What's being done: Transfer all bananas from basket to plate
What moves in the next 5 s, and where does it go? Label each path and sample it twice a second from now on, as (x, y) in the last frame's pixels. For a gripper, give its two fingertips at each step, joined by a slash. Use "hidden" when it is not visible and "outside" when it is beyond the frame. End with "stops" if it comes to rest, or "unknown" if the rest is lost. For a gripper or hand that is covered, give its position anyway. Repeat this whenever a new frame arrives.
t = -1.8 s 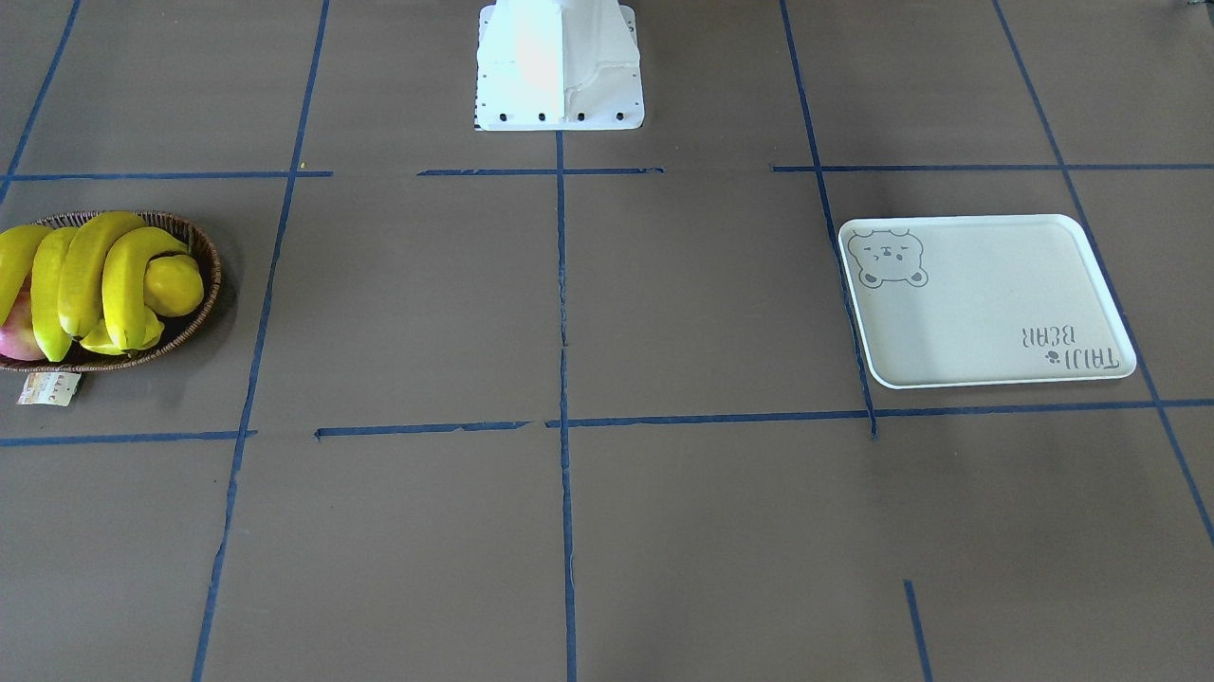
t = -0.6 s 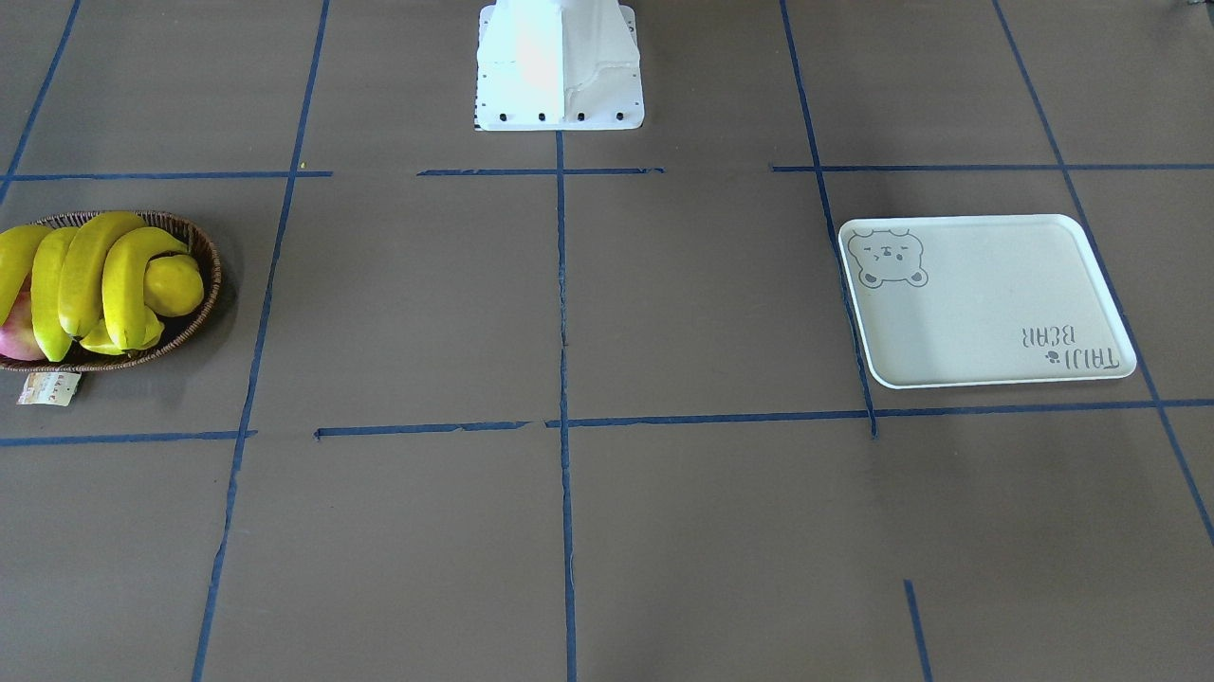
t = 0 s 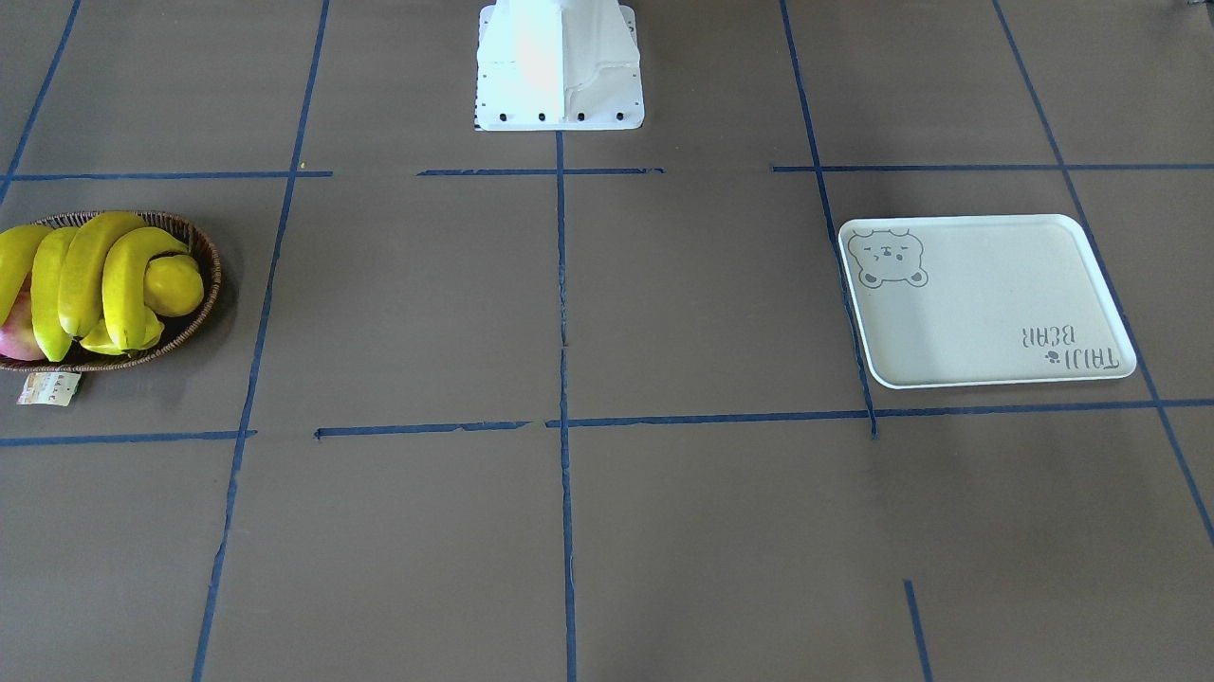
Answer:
robot's right gripper: outside outside outside outside (24, 228)/outside (45, 234)/outside (44, 240)/outside (32, 244)/(2, 248) (0, 234)/outside outside outside

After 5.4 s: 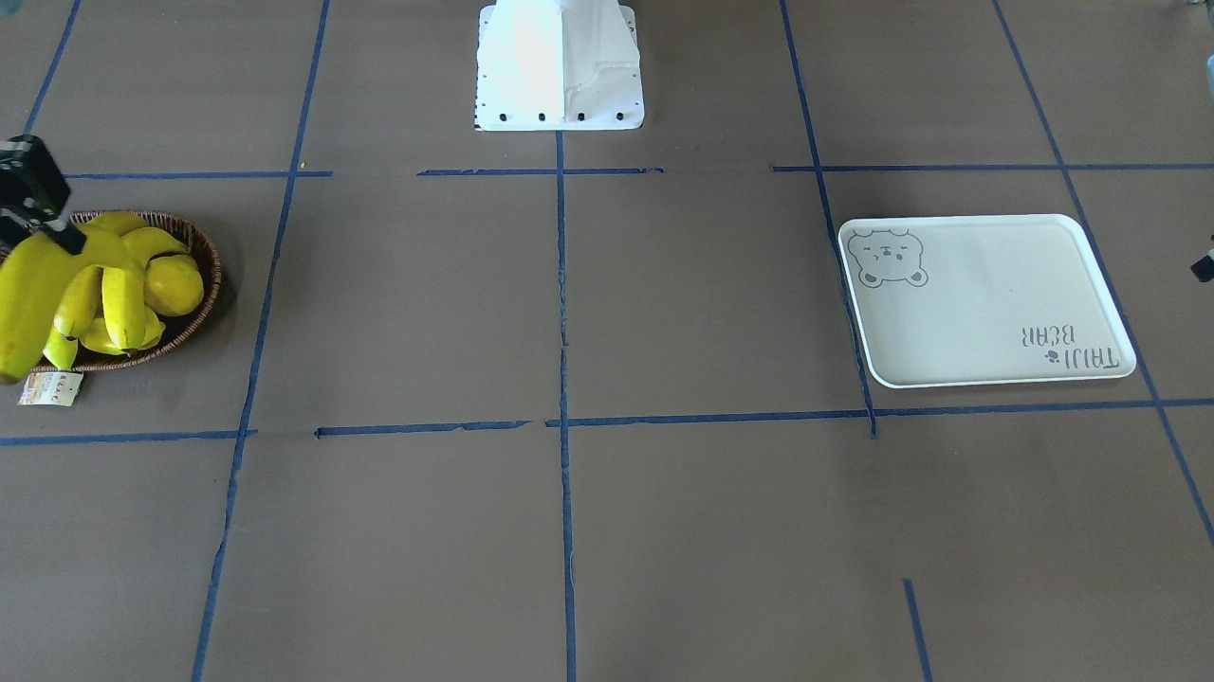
yellow banana: (44, 288) (224, 269) (405, 250) (512, 235) (541, 224) (564, 215) (565, 213) (567, 208) (563, 208) (613, 238) (694, 285)
robot's left gripper: outside/(1201, 275) (1077, 321)/(1030, 317) (844, 303)/(804, 293) (710, 275)/(664, 261) (635, 249)/(583, 225) (608, 242)/(551, 205) (581, 236)/(525, 199) (575, 236)/(528, 206) (558, 234)/(535, 219) (573, 248)/(550, 235) (697, 318)/(675, 317)
robot's right gripper: (70, 248)/(33, 255) (282, 254)/(254, 264) (445, 235)/(423, 250) (547, 188)/(526, 206) (577, 172)/(556, 190) (582, 170)/(561, 187) (584, 167)/(563, 184) (586, 161)/(565, 179) (593, 150)/(558, 180) (593, 128)/(542, 175) (543, 153)/(491, 199)

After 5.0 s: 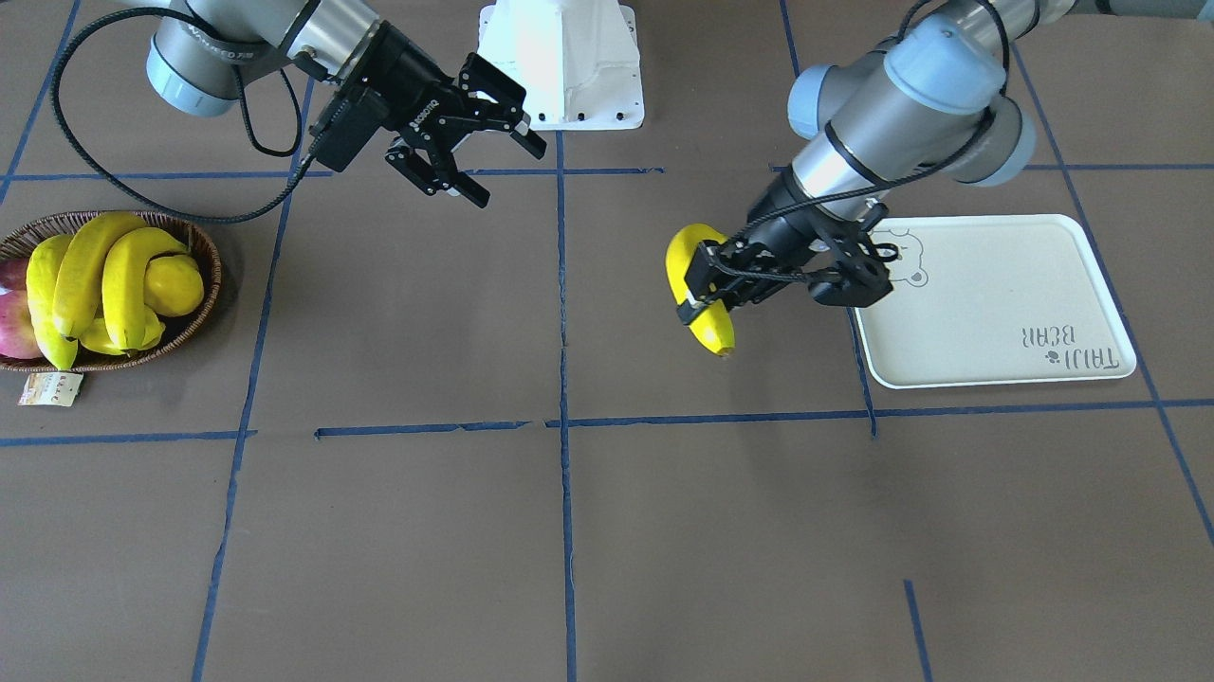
yellow banana: (696, 286) (846, 283) (996, 279) (1047, 280) (1068, 283) (1073, 292) (1077, 300) stops
robot's left gripper: (705, 320)/(683, 319) (933, 337)/(916, 343) (1035, 312)/(1017, 320) (1061, 311)/(1043, 319) (1085, 312)/(1066, 321) (1101, 312)/(1068, 327) (1108, 300)/(1061, 320) stops
robot's right gripper: (540, 155)/(488, 201) (433, 228)/(380, 260) (392, 258)/(337, 283) (288, 293)/(227, 311) (173, 300)/(99, 319) (131, 296)/(55, 316) (85, 291)/(4, 312) (60, 269)/outside (110, 241)/(38, 262) (115, 229)/(48, 245) (117, 224)/(54, 238)

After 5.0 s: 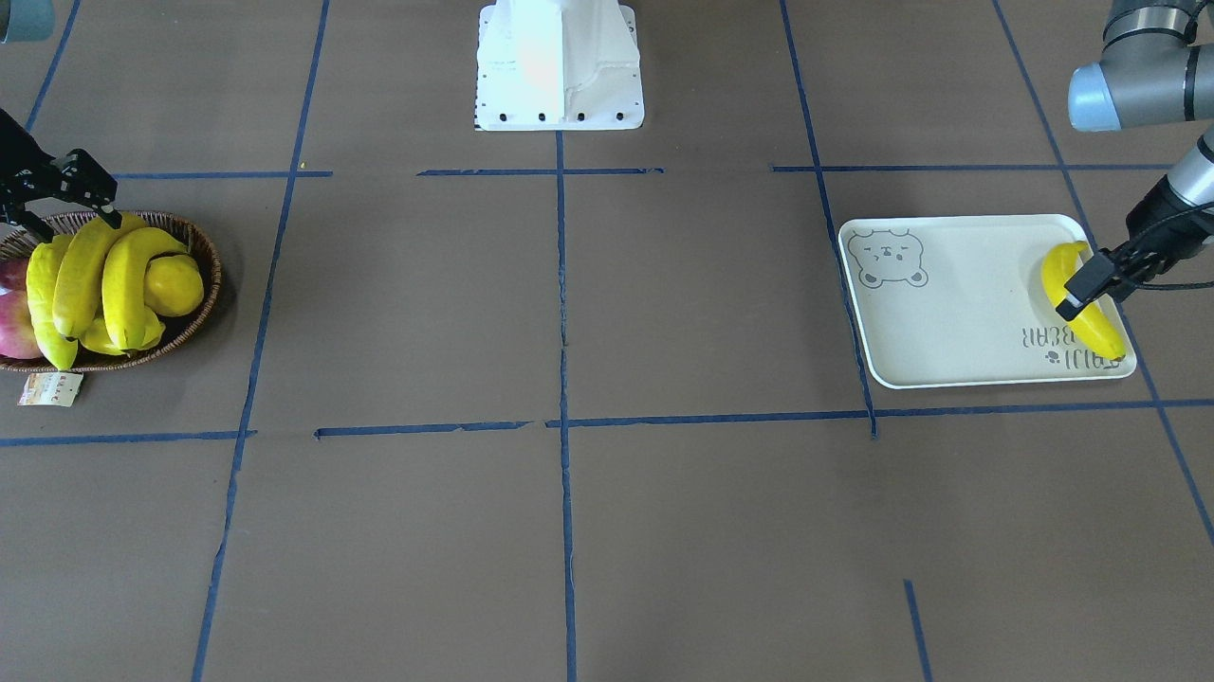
yellow banana: (85, 265) (85, 265) (85, 265) (75, 257) (26, 216) (43, 223) (114, 270) (267, 269) (404, 247) (530, 227) (545, 223)
robot's left gripper: (1110, 300)/(1062, 316) (1110, 300)/(1063, 316) (1110, 299)/(1063, 316) (1110, 299)/(1062, 315) (1108, 298)/(1061, 314) (1100, 297)/(1053, 312) (1004, 328)/(963, 343) (780, 293)/(739, 297) (712, 263)/(670, 255) (635, 259)/(586, 247) (593, 250)/(541, 236)
robot's right gripper: (118, 224)/(55, 238) (122, 224)/(66, 237) (120, 227)/(75, 236) (106, 229)/(76, 236) (47, 196)/(16, 203) outside (119, 228)/(93, 245) (322, 230)/(297, 250) (493, 201)/(468, 220) (542, 180)/(517, 200) (556, 169)/(532, 189)

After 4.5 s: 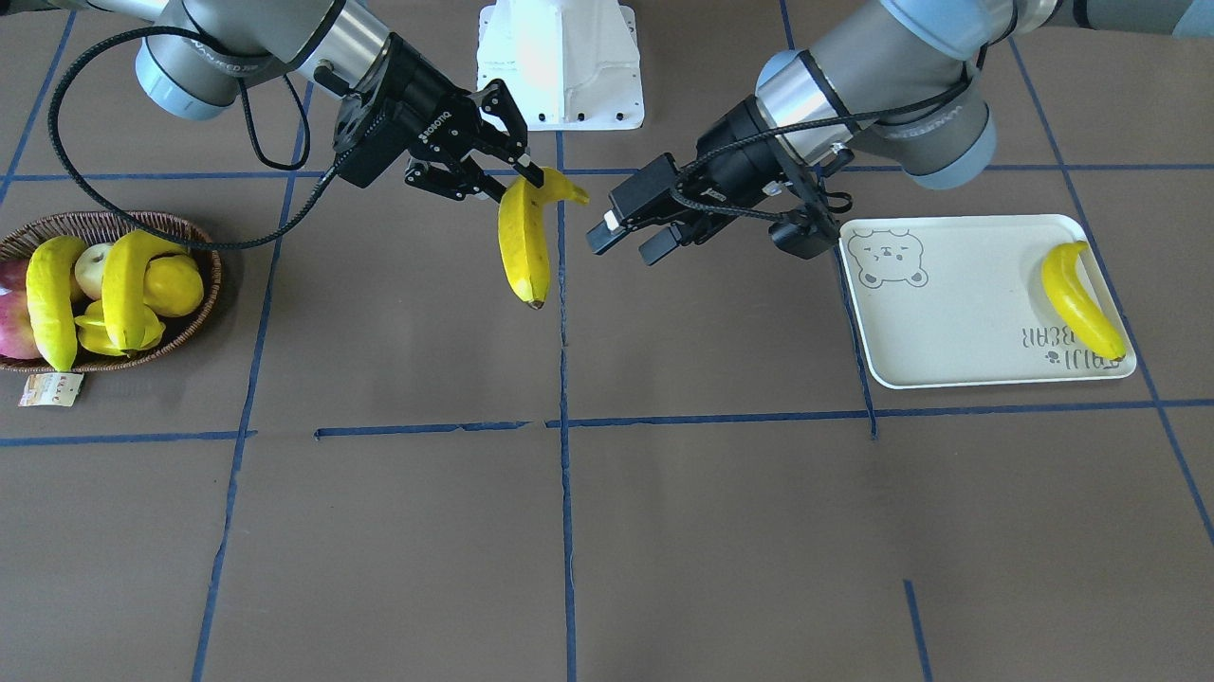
yellow banana: (529, 227) (544, 223) (551, 221) (552, 220) (552, 220) (568, 224) (629, 242) (691, 259) (773, 275) (936, 284) (1022, 280)
robot's left gripper: (641, 258)/(593, 247) (596, 251)/(544, 237) (577, 239)/(524, 223) (569, 234)/(516, 218) (558, 234)/(505, 217) (539, 238)/(511, 228) (534, 238)/(515, 232) (591, 270)/(572, 267) (768, 300)/(749, 301) (933, 306)/(915, 311) (1020, 302)/(1002, 307)
robot's right gripper: (540, 181)/(516, 201) (555, 170)/(531, 190) (562, 166)/(537, 186) (563, 165)/(539, 185) (562, 165)/(538, 185) (562, 164)/(536, 186) (568, 136)/(513, 184) (555, 129)/(498, 179) (517, 156)/(455, 198) (474, 188)/(411, 222) (433, 206)/(370, 235)

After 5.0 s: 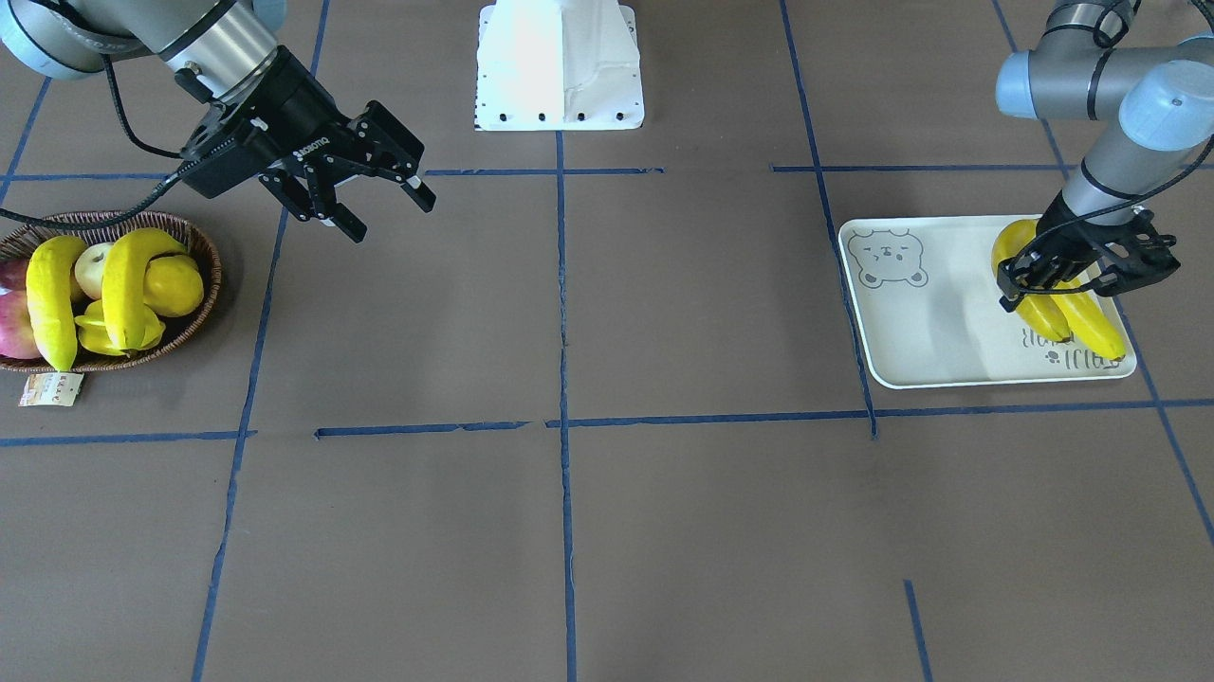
yellow banana: (129, 280) (129, 280) (129, 280) (129, 280) (129, 280) (129, 281) (127, 281) (126, 282) (112, 271) (98, 249) (251, 236)
robot's left gripper: (1021, 302)/(1002, 307) (1034, 304)/(1015, 309) (1048, 297)/(1002, 310) (1046, 286)/(988, 299) (1018, 285)/(956, 302) (1012, 285)/(949, 302) (1011, 284)/(948, 302) (1009, 284)/(946, 301) (1008, 283)/(944, 300) (1001, 281)/(937, 298) (940, 279)/(879, 292)
robot's right gripper: (430, 207)/(367, 235) (309, 228)/(242, 249) (228, 237)/(155, 257) (182, 236)/(107, 253) (161, 229)/(90, 241) (156, 234)/(86, 243) (166, 239)/(98, 248) (159, 245)/(116, 251) (133, 242)/(107, 246) (120, 214)/(93, 220) (229, 211)/(204, 224)

